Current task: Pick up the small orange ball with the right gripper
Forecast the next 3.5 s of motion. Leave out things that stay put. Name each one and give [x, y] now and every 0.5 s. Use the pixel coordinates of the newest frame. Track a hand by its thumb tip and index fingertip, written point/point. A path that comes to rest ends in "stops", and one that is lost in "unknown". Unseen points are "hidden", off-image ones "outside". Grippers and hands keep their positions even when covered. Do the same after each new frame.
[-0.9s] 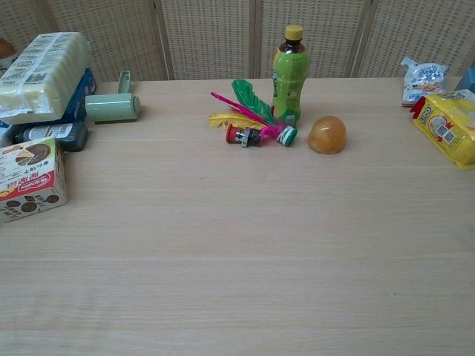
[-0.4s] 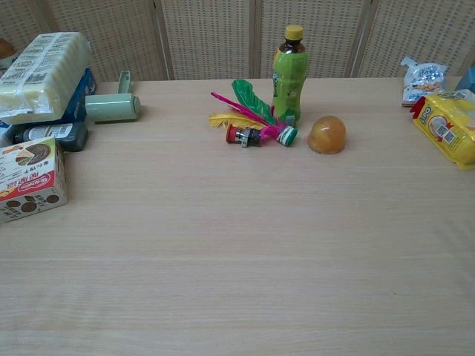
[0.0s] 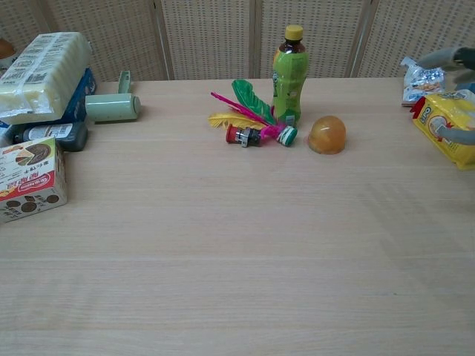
orange jelly cup: [327, 136] [327, 136] [327, 136] [327, 136] [327, 136] [334, 125] [358, 89] [389, 42]
right robot hand: [439, 131]/[418, 65] [338, 129]/[322, 83] [318, 140]/[302, 102] [327, 146]/[312, 110] [328, 148]/[317, 111] [334, 134]/[327, 105] [361, 100]/[350, 68] [395, 56]/[379, 18]

